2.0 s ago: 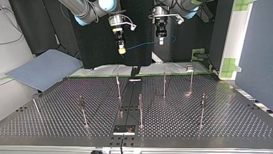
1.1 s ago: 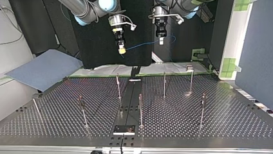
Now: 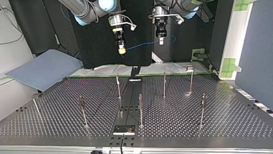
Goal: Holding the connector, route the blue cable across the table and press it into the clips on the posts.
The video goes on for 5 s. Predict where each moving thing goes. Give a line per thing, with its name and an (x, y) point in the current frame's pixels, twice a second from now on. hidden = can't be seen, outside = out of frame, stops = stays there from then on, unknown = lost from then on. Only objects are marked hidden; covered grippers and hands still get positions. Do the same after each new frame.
blue cable with connector: (160, 41) (160, 41) (160, 41) (160, 41) (160, 41) (160, 41) (160, 41) (160, 40) (160, 40) (160, 35) (161, 34)
robot's left gripper: (161, 44) (161, 44) (161, 44) (161, 44) (161, 44) (161, 44) (161, 44) (161, 44) (161, 44) (162, 36) (162, 36)

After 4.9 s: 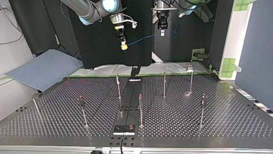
blue cable with connector: (160, 34) (164, 37) (170, 46) (175, 56) (181, 58) (189, 63) (193, 68) (196, 73) (199, 78) (202, 84) (205, 90)
robot's left gripper: (162, 35) (165, 40) (173, 49) (180, 56) (187, 61) (199, 65) (208, 69) (206, 75) (212, 83) (218, 91) (222, 96)
robot's right gripper: (125, 47) (131, 51) (135, 61) (140, 69) (147, 73) (153, 77) (160, 77) (163, 82) (165, 85) (172, 89) (178, 95)

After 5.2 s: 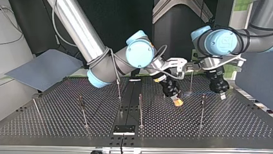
blue cable with connector: (206, 92) (208, 94) (207, 93) (206, 95) (204, 96) (203, 99) (203, 99) (200, 98) (198, 97) stops
robot's left gripper: (224, 99) (225, 101) (223, 100) (221, 105) (225, 112) (222, 110) (225, 109) (220, 100) (215, 90) (210, 86) (199, 89)
robot's right gripper: (179, 98) (180, 99) (181, 97) (176, 97) (171, 101) (169, 102) (166, 104) (163, 106) stops

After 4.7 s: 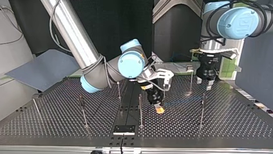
blue cable with connector: (198, 98) (197, 98) (197, 99) (196, 99) (195, 97) (194, 96) (193, 90) (192, 81) (190, 75) (188, 73) (186, 71)
robot's left gripper: (205, 86) (196, 94) (194, 103) (191, 106) (190, 104) (190, 103) (194, 94) (188, 81) (182, 70) (176, 72) (175, 73)
robot's right gripper: (161, 106) (161, 106) (161, 106) (161, 106) (161, 106) (162, 106) (162, 101) (160, 91) (155, 81) (152, 73) (150, 68)

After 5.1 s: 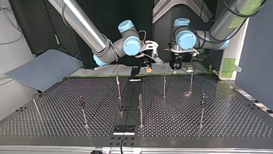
blue cable with connector: (186, 71) (185, 73) (183, 75) (181, 77) (180, 79) (179, 78) (178, 78) (177, 77) (176, 77) stops
robot's left gripper: (174, 73) (175, 75) (175, 78) (175, 79) (175, 85) (177, 87) (177, 82) (172, 70) (159, 69) (152, 72) (151, 73)
robot's right gripper: (149, 67) (146, 71) (143, 73) (141, 75) (137, 80) (136, 82) (135, 81) (132, 81) (129, 83) stops

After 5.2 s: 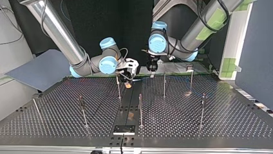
blue cable with connector: (175, 77) (175, 77) (175, 77) (175, 78) (173, 78) (170, 79) (170, 80) (170, 82) (169, 82) (168, 86) (166, 92)
robot's left gripper: (150, 75) (150, 78) (151, 80) (150, 80) (151, 82) (152, 86) (154, 94) (156, 99) (156, 101) (155, 108) (160, 113)
robot's right gripper: (129, 83) (130, 83) (130, 83) (130, 83) (127, 89) (122, 93) (116, 98) (116, 95) (115, 96) (112, 100) (107, 103)

